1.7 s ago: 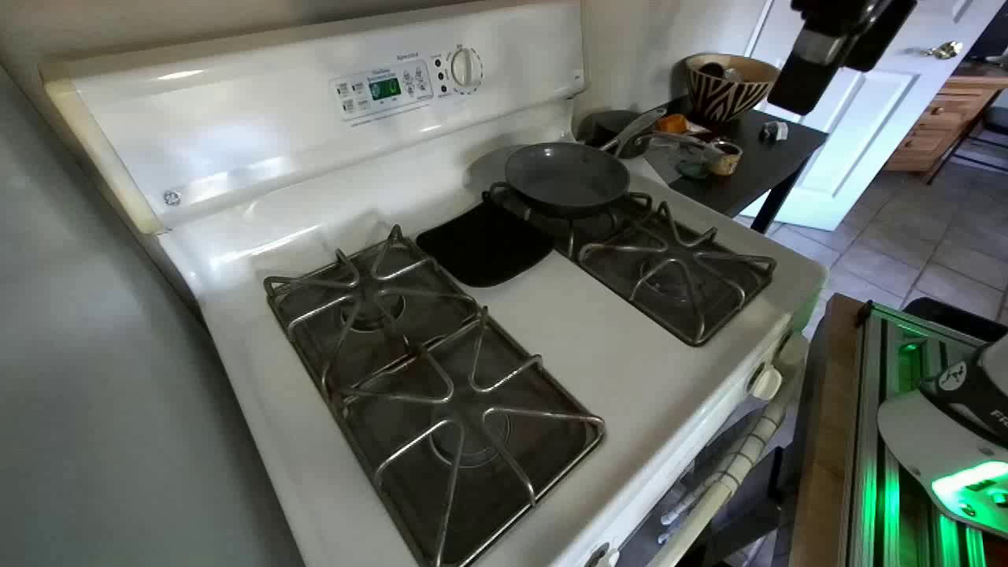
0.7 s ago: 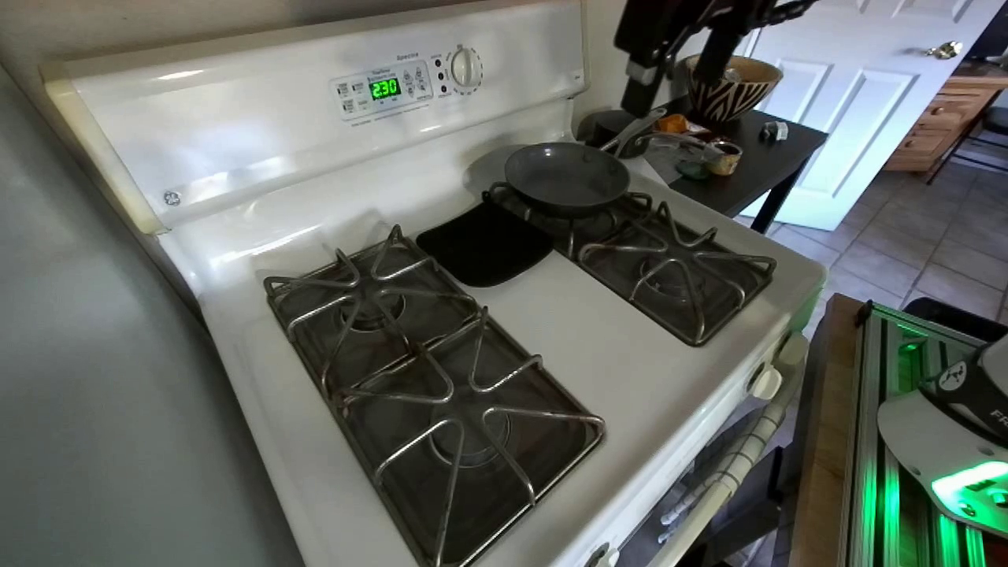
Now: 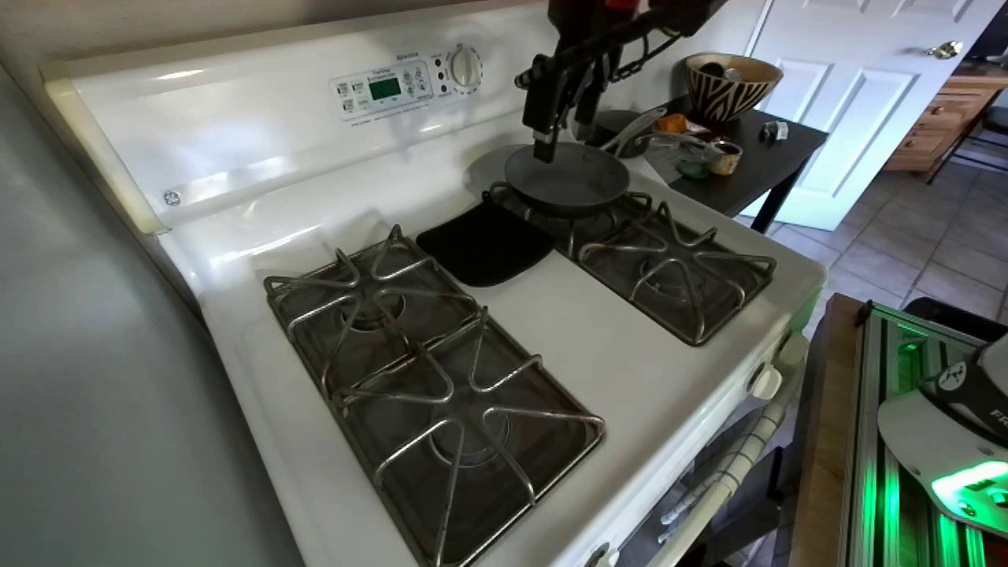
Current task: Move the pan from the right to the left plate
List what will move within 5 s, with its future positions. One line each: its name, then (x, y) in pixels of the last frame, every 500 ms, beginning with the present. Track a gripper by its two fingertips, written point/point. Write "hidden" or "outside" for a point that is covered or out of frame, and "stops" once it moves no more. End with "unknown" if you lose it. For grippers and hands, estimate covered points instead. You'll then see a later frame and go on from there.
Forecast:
grey frying pan: (570, 176) (570, 176) (570, 176) (570, 176) (570, 176) (568, 177) (562, 177) (555, 178) (547, 184) (536, 190) (525, 194)
gripper: (583, 123)/(547, 158) (547, 125)/(513, 157) (551, 150)/(518, 181) (542, 170)/(510, 200) (540, 176)/(507, 204) (527, 199)/(512, 210) (517, 202)/(515, 203) (512, 199)/(510, 200) (501, 207)/(499, 208) (488, 212)/(486, 213) (474, 217)/(472, 218)

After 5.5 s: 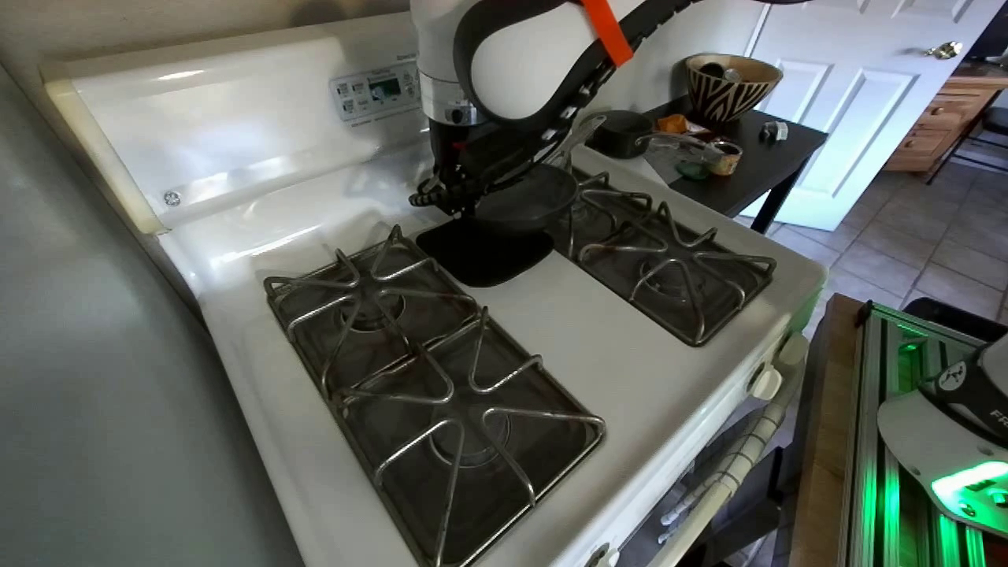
grey frying pan: (517, 197) (511, 198) (505, 199) (500, 201) (491, 208) (480, 219) (477, 224) (468, 232) (457, 241) (443, 249) (424, 254)
gripper: (466, 222)/(464, 223) (462, 224)/(460, 225) (456, 225)/(454, 227) (449, 226)/(448, 227) (444, 230)/(442, 231) (430, 239)/(428, 240) (427, 243)/(425, 243) (414, 240)/(412, 241) (400, 246)/(398, 247) (373, 258)/(371, 259) (351, 272)/(348, 273)

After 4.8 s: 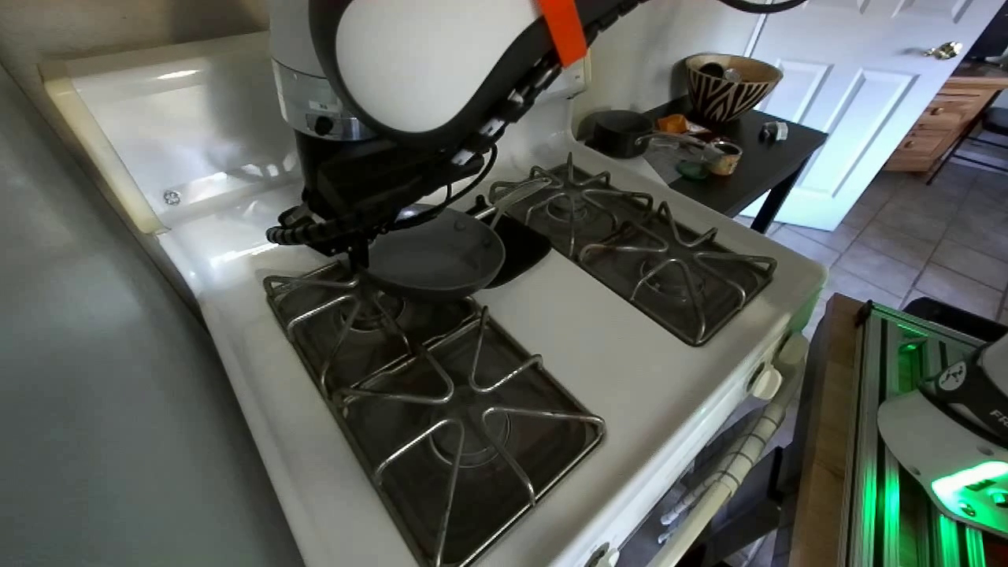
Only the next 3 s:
grey frying pan: (432, 252) (412, 258) (398, 263) (387, 268) stops
gripper: (358, 265)/(356, 266) (338, 285)/(335, 287) (316, 301)/(314, 303) (309, 300)/(306, 302) (317, 293)/(294, 307) (320, 228)/(251, 261) (392, 159)/(326, 192)

